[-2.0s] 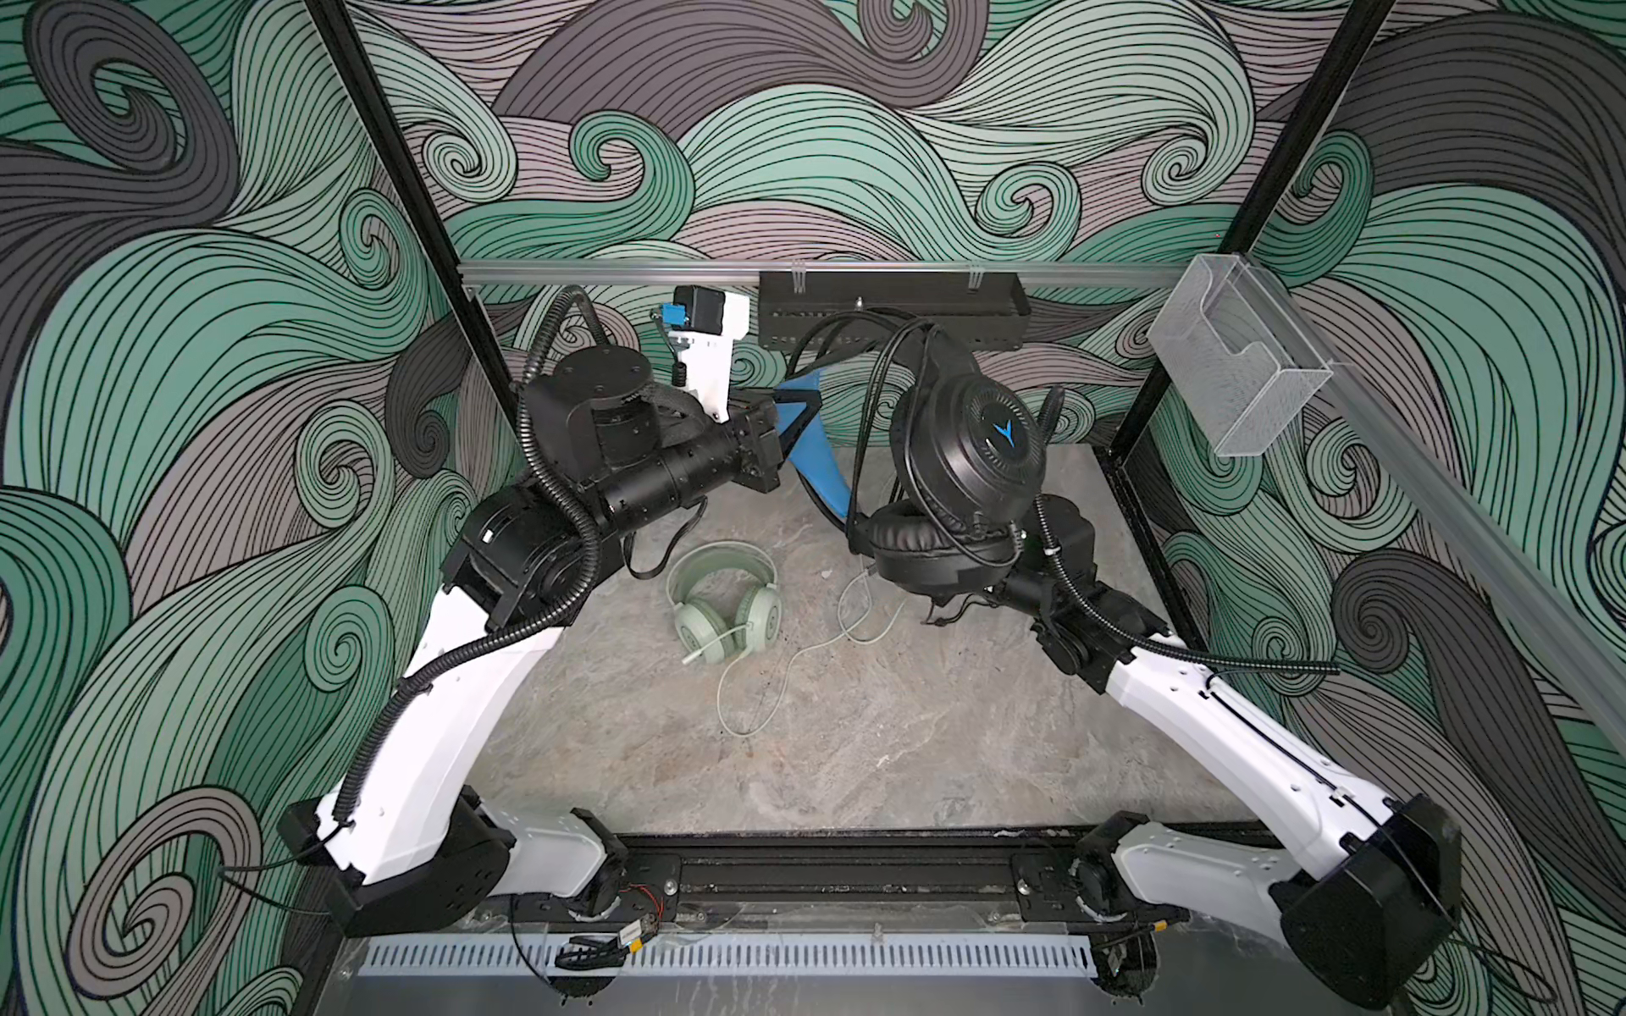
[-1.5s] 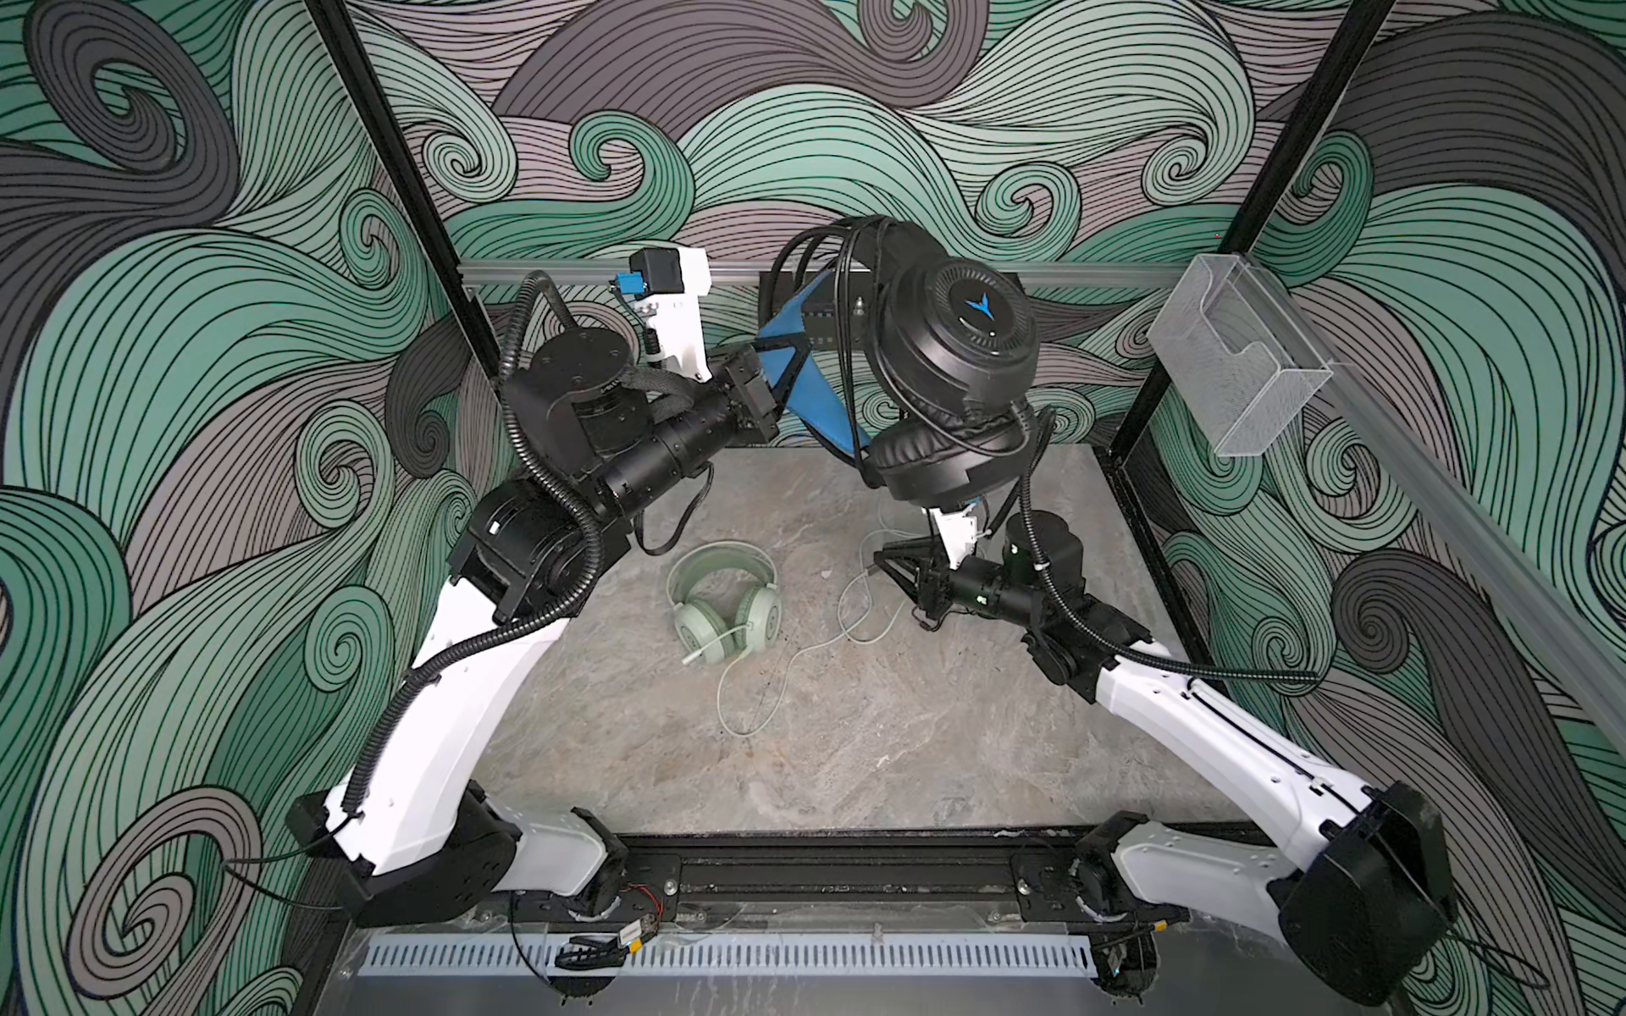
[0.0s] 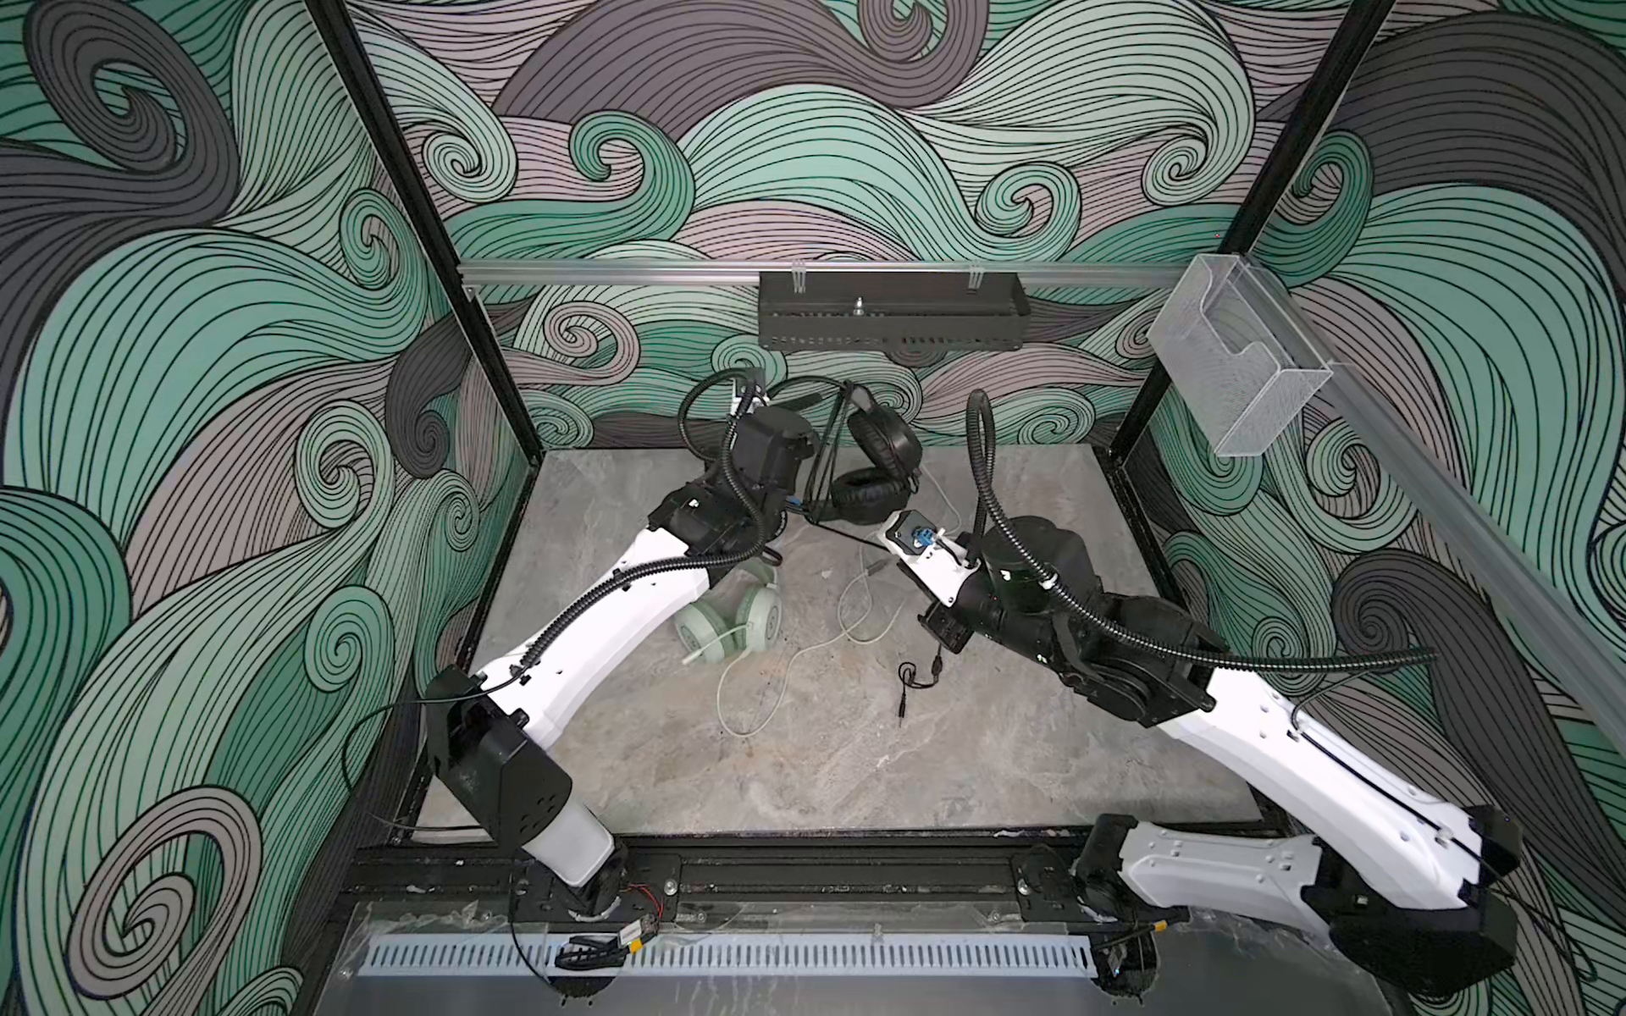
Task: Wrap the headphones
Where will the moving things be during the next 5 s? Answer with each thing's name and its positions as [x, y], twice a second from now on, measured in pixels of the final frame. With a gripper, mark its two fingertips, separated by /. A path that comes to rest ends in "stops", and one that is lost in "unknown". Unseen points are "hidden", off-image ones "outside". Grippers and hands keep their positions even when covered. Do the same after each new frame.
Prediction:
black and blue headphones: [854, 457] [853, 528] [851, 599] [864, 634] [904, 602] [933, 550] [935, 507] [909, 443] [853, 344] [856, 383] [867, 478]
robot's left gripper: [743, 436]/[745, 436] [765, 485]/[767, 486] [786, 532]/[788, 533] [803, 529]/[805, 531] [831, 490]/[833, 491] [860, 452]/[861, 453] [850, 413]/[852, 414] [811, 394]/[813, 394] [770, 373]/[771, 372] [764, 395]/[766, 394] [768, 465]/[770, 465]
robot's right gripper: [900, 566]/[901, 565] [921, 522]/[922, 520] [930, 526]/[932, 523] [929, 540]/[938, 528] [913, 547]/[927, 534] [921, 523]/[922, 522] [913, 539]/[925, 529] [913, 533]/[914, 532] [907, 545]/[908, 544] [880, 574]/[881, 573] [880, 574]/[881, 572]

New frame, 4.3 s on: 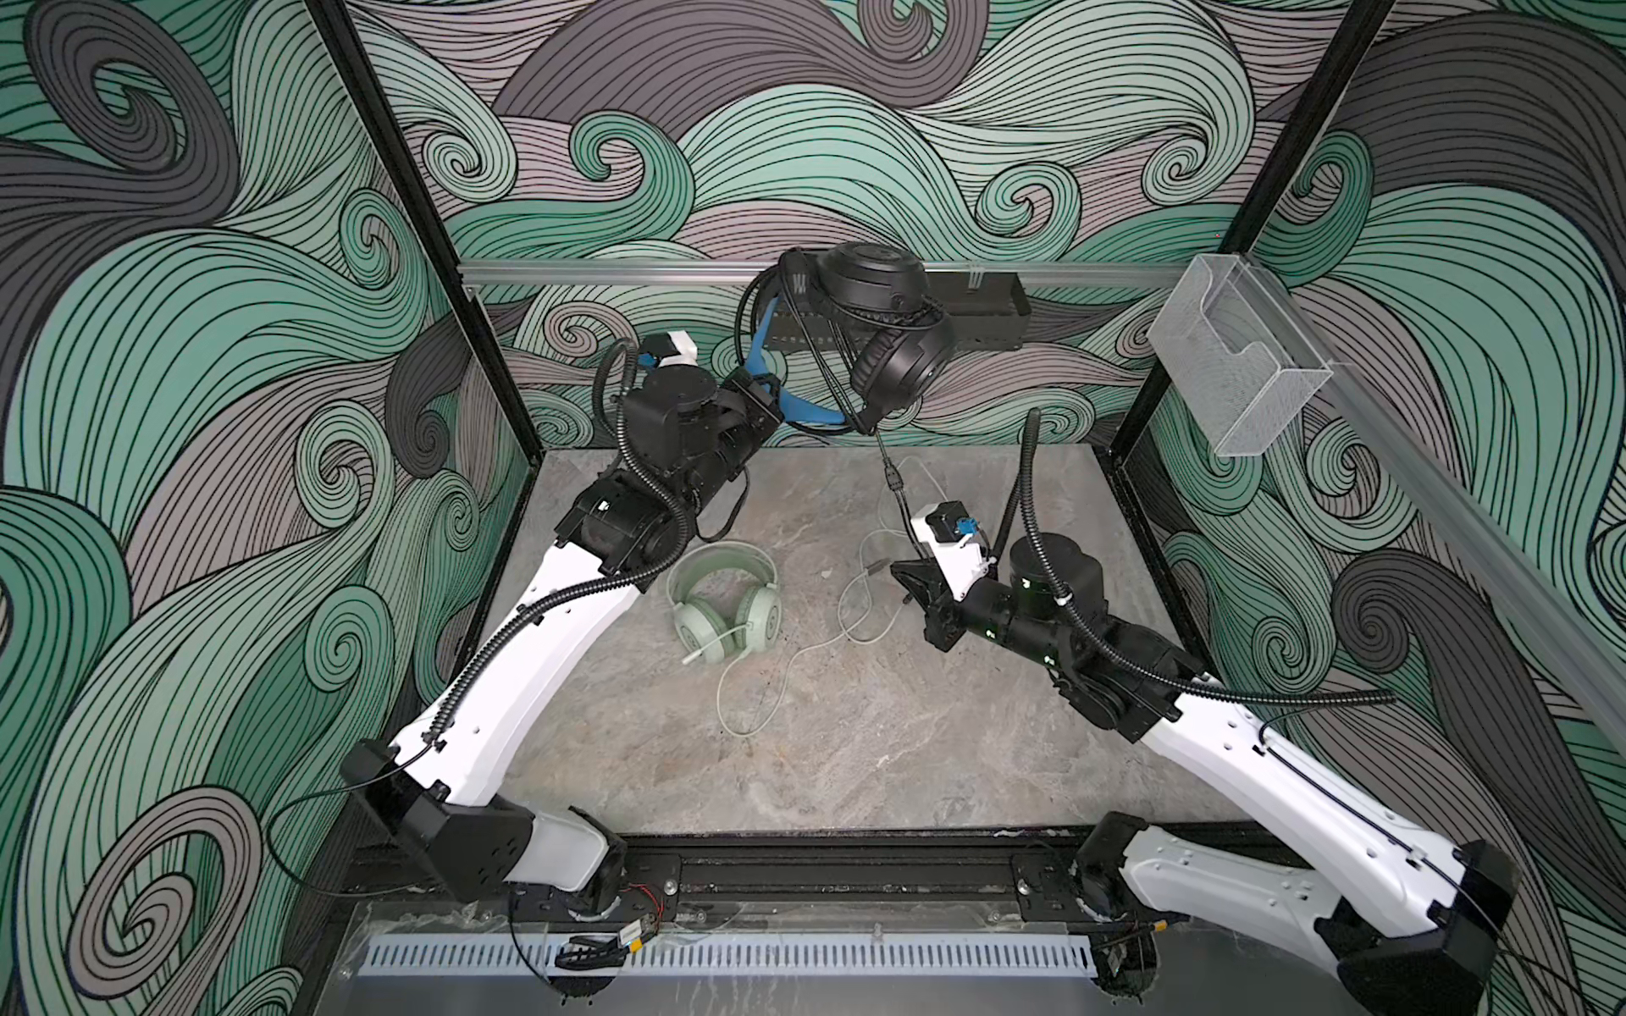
black and blue headphones: [849, 338] [866, 450] [868, 519] [862, 581] [855, 629] [852, 645] [854, 649] [858, 652] stops
robot's left gripper: [770, 381]/[771, 379] [765, 447]/[767, 447] [771, 483]/[774, 483] [781, 529]/[784, 530] [792, 557]/[794, 558] [794, 574]/[796, 576] [796, 584]/[798, 585] stops
robot's right gripper: [891, 570]/[892, 569] [867, 583]/[868, 582] [892, 576]/[893, 575] [856, 606]/[856, 604] [850, 596]/[850, 594] [853, 595]/[852, 593] [876, 606]/[876, 604] [876, 599]/[875, 597] [854, 576]/[853, 573] [847, 574]/[847, 572] [831, 573]/[830, 571]

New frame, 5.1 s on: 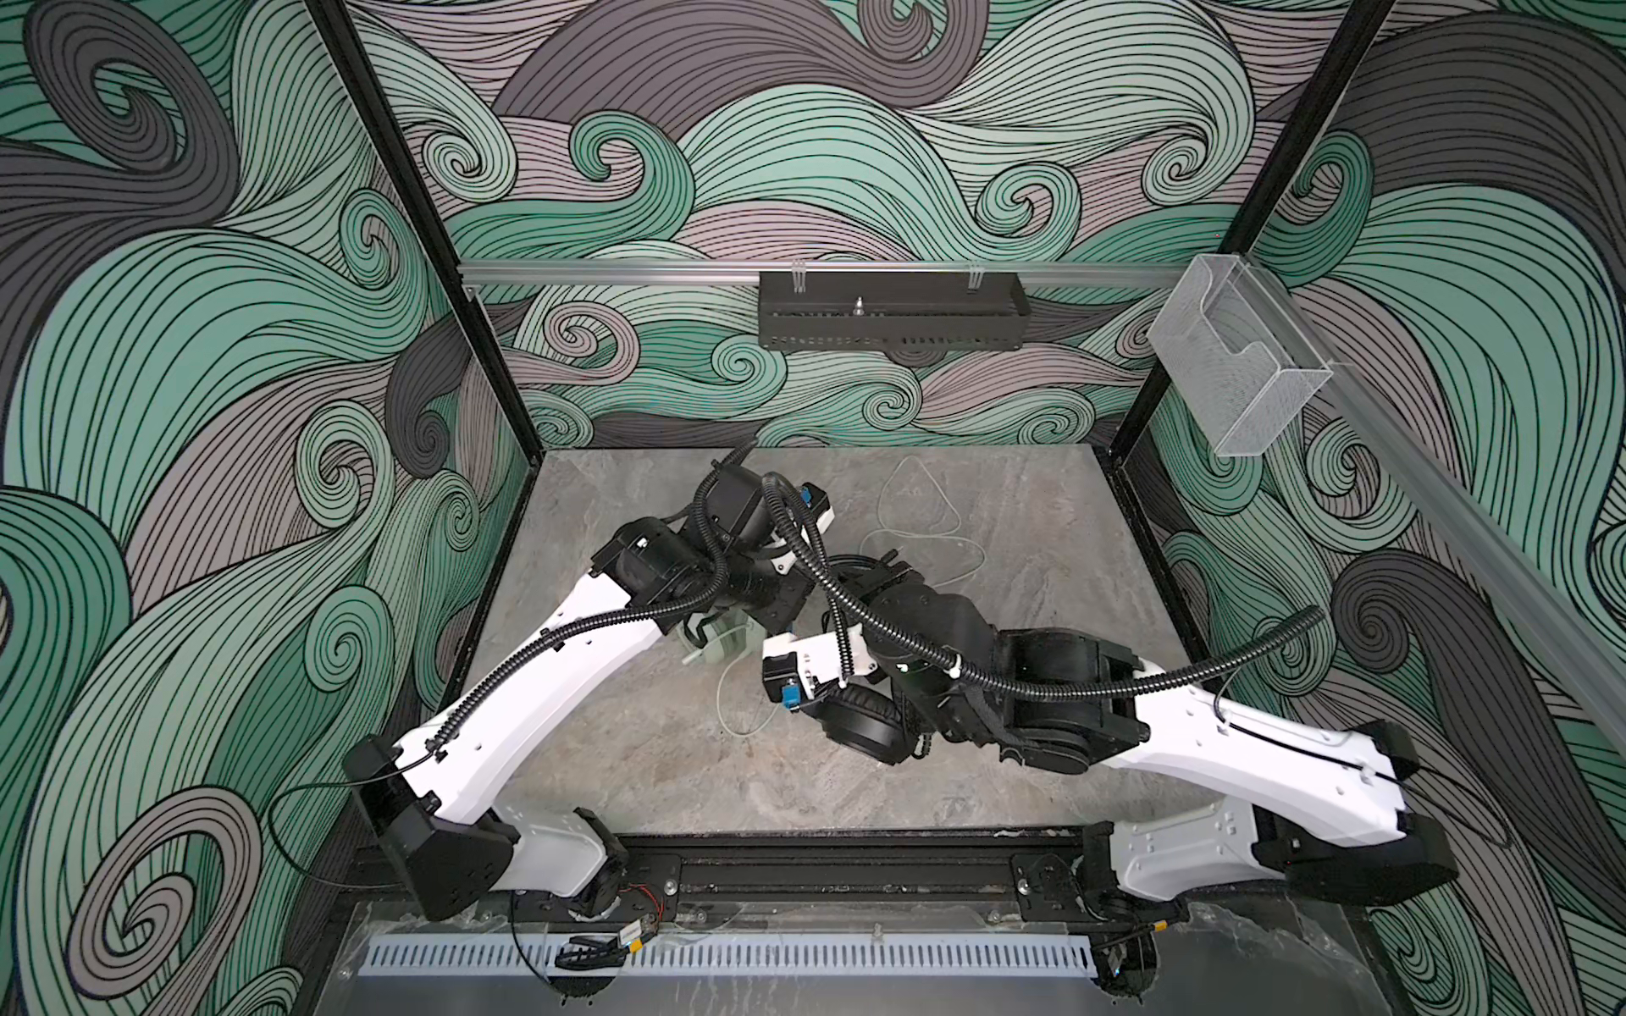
black and blue headphones: [856, 663] [861, 667] [858, 671] [855, 673] [850, 675] [844, 677] [853, 671] [883, 651] [945, 592] [981, 609] [988, 614]
robot's left gripper: [803, 593]/[805, 594] [800, 591]/[802, 593] [798, 592]/[800, 593] [795, 590]/[797, 592] [793, 594]/[794, 595] [786, 600]/[788, 601] [780, 604]/[781, 606] [806, 605]/[808, 606] [872, 569]/[874, 570] [916, 589]/[918, 589] [918, 607]/[920, 607]
robot's right gripper: [837, 570]/[836, 566] [885, 548]/[884, 542] [905, 555]/[905, 549] [919, 567]/[919, 560] [937, 578]/[938, 567] [965, 581]/[972, 561] [989, 562]/[1015, 536] [980, 536]/[1036, 498] [1021, 524]/[1102, 499] [1016, 530]/[1096, 509] [1015, 536]/[1094, 514]

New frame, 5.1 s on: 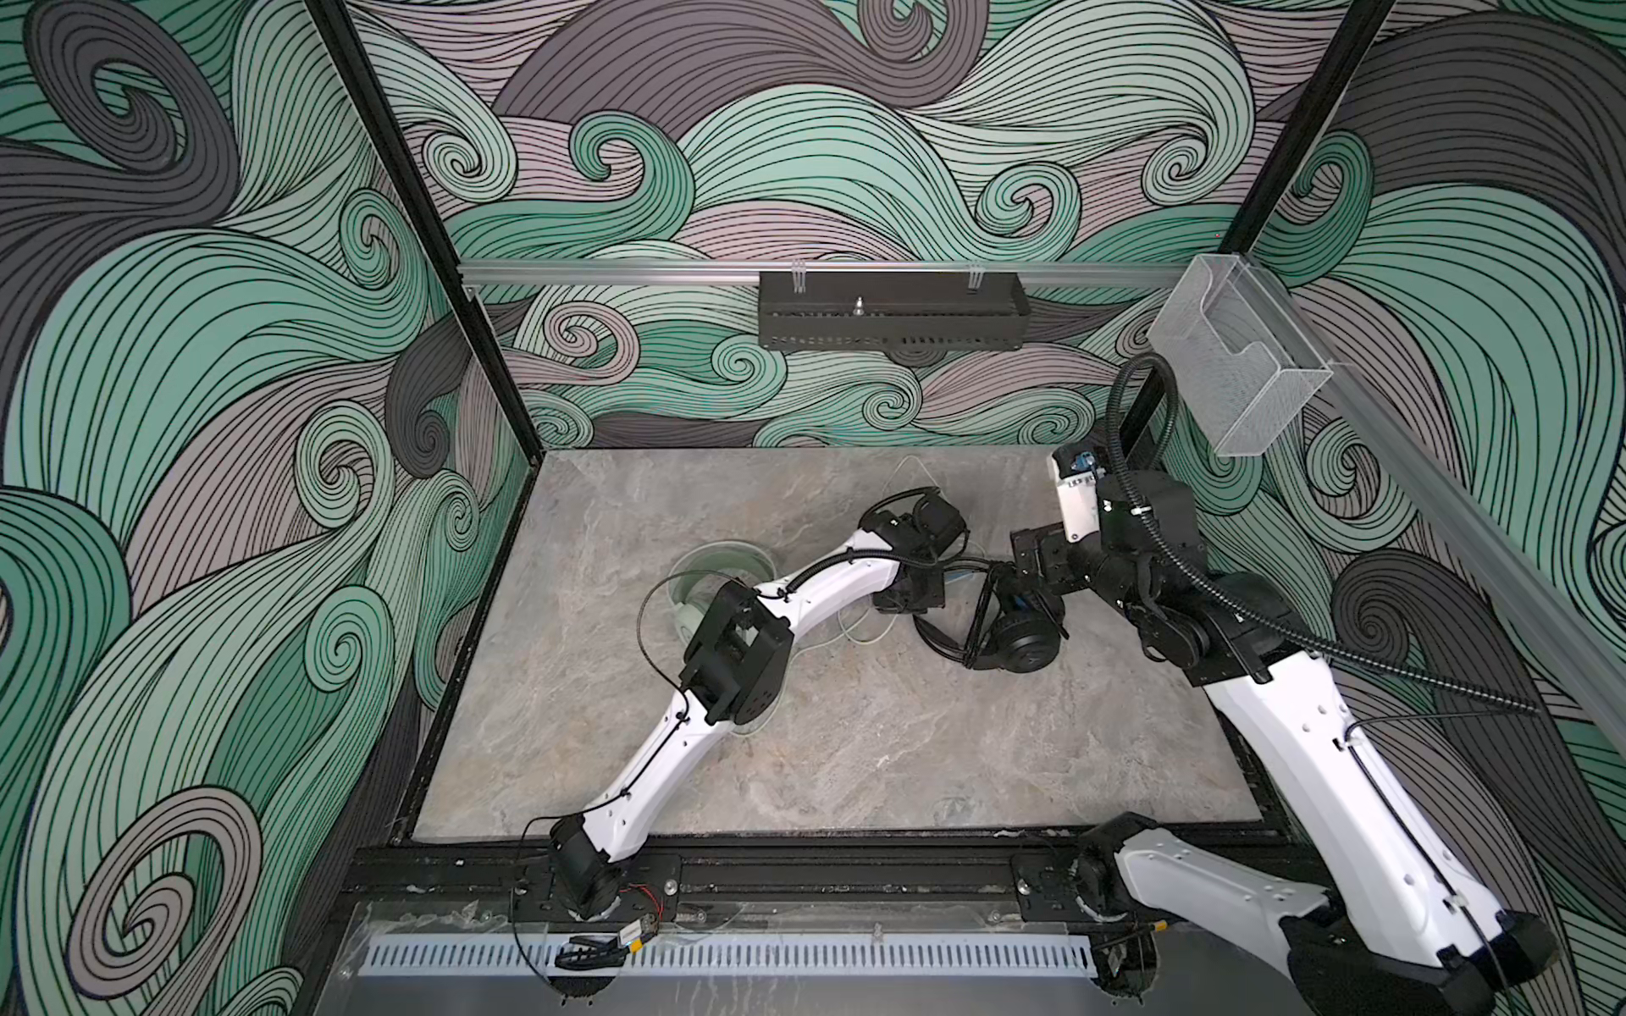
mint green headphones: [727, 605] [727, 605] [727, 605] [727, 605] [727, 605] [727, 605] [727, 605] [722, 614] [752, 639] [798, 660] [798, 660]
robot's left gripper: [918, 609]/[920, 609] [918, 632]/[920, 632] [914, 635]/[942, 635] [902, 592]/[947, 599] [750, 550]/[795, 549] [661, 585]/[702, 575] [662, 604]/[697, 594] [669, 628]/[686, 621] [690, 663]/[711, 651] [720, 675]/[758, 661] [709, 626]/[748, 626]
robot's right gripper: [1015, 536]/[1094, 514] [1015, 536]/[1095, 515] [1017, 535]/[1097, 513] [1019, 534]/[1099, 511] [993, 546]/[1068, 521] [948, 567]/[1016, 535] stops

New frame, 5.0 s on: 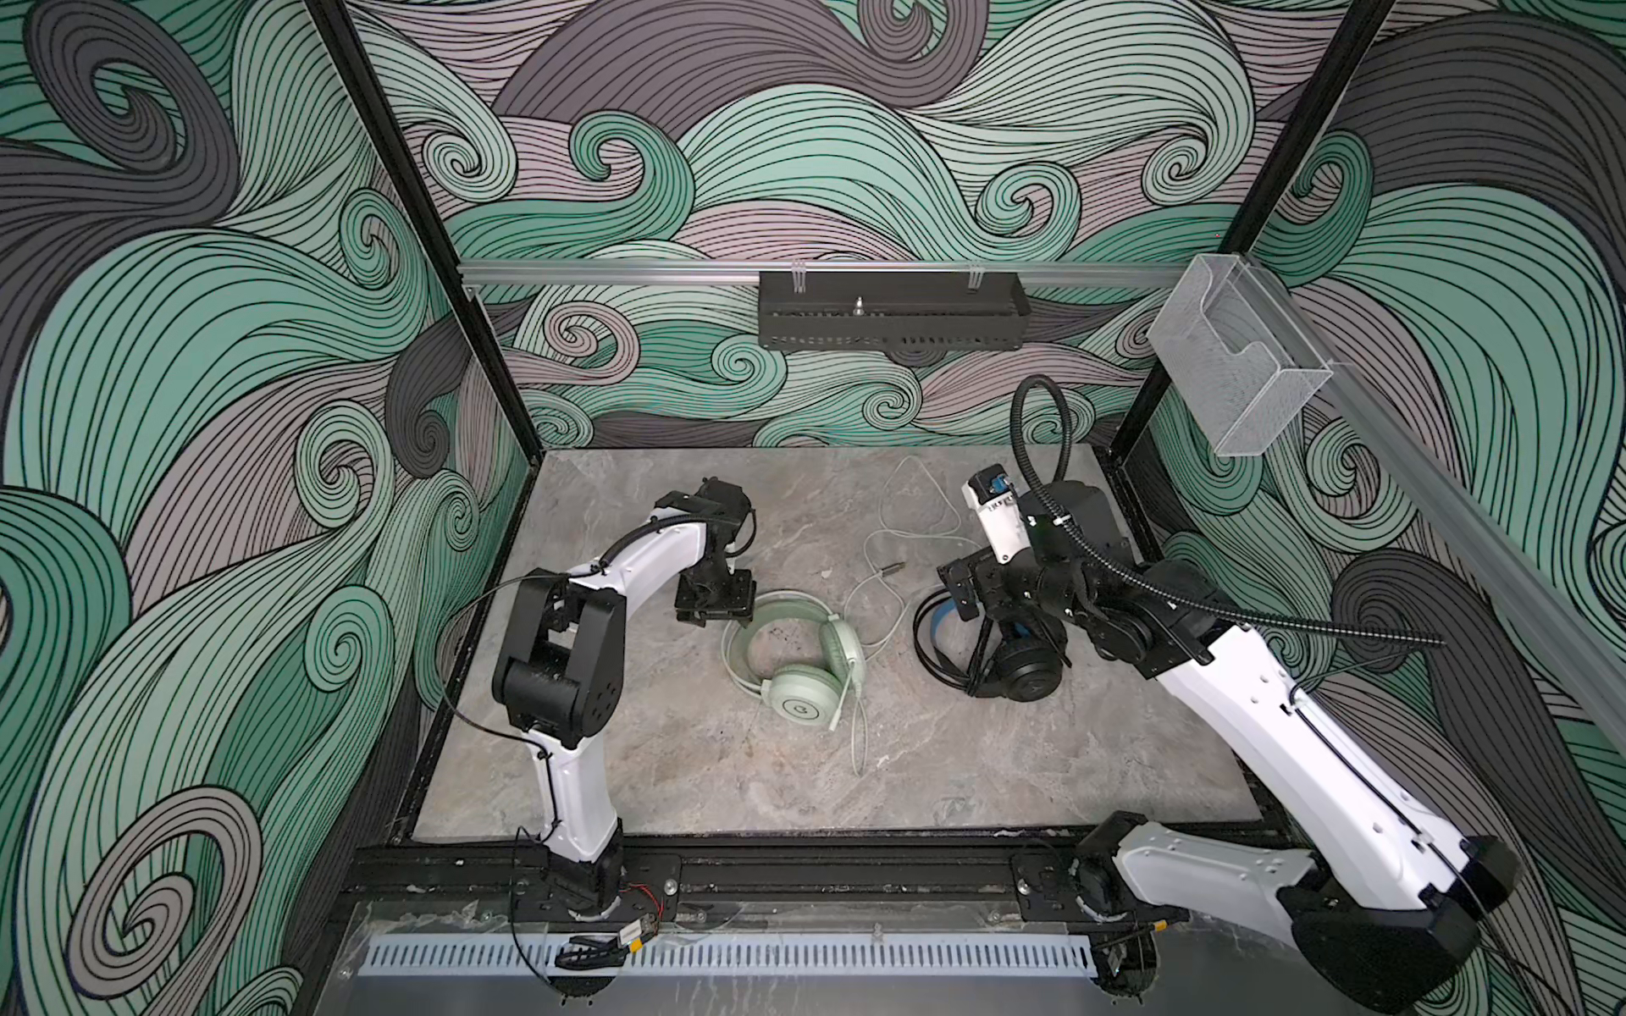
mint green headphones: [798, 660] [798, 659] [796, 651] [790, 641] [783, 584] [773, 533] [767, 504] [771, 480] [776, 455] [766, 430] [743, 408]
robot's left gripper: [709, 626]/[749, 627] [717, 644]/[754, 645] [732, 641]/[742, 642] [725, 639]/[727, 639] [708, 568]/[711, 568] [693, 503]/[696, 503] [672, 482]/[675, 482] [676, 454]/[680, 454] [678, 442]/[681, 442] [677, 429]/[680, 428] [635, 426]/[638, 425]
robot's right gripper: [941, 572]/[1008, 539] [937, 577]/[1002, 544] [936, 577]/[1000, 544] [934, 585]/[998, 551] [925, 583]/[985, 546] [898, 599]/[945, 551] [868, 597]/[902, 542] [851, 616]/[874, 563] [826, 601]/[844, 566] [828, 590]/[840, 572] [837, 582]/[840, 578]

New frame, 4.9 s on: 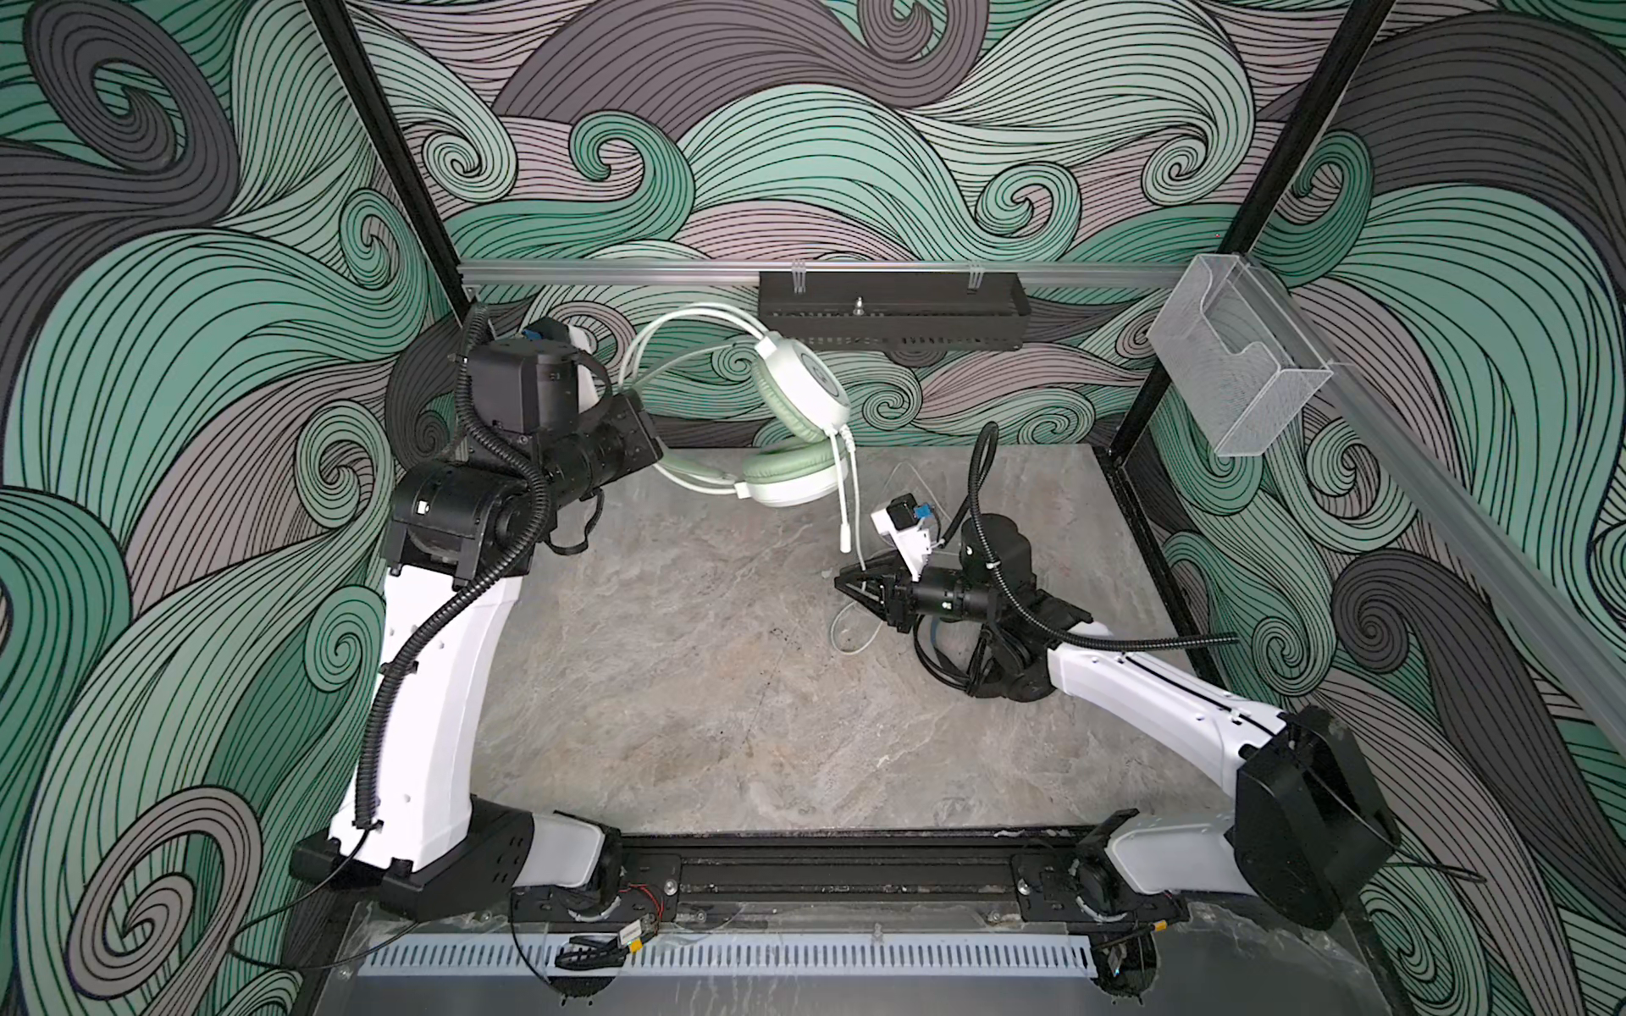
mint green headphones: [752, 409] [709, 407] [699, 434] [696, 460] [742, 533] [775, 594] [802, 604] [825, 578] [828, 508] [819, 458] [813, 432]
robot's left gripper: [648, 423]/[651, 422] [617, 439]/[619, 437] [615, 472]/[617, 470] [609, 495]/[612, 493] [657, 518]/[660, 518] [702, 553]/[704, 554] [729, 557]/[731, 557] [749, 540]/[751, 540] [752, 489]/[753, 489] [736, 454]/[738, 453] [732, 441]/[734, 440]
robot's right gripper: [835, 582]/[840, 575] [833, 588]/[834, 586] [841, 626]/[842, 624] [812, 622]/[814, 620] [804, 555]/[805, 552] [841, 521]/[842, 519] [855, 515]/[868, 491] [861, 512]/[891, 473] [843, 506]/[875, 465] [815, 500]/[839, 471] [796, 511]/[811, 495]

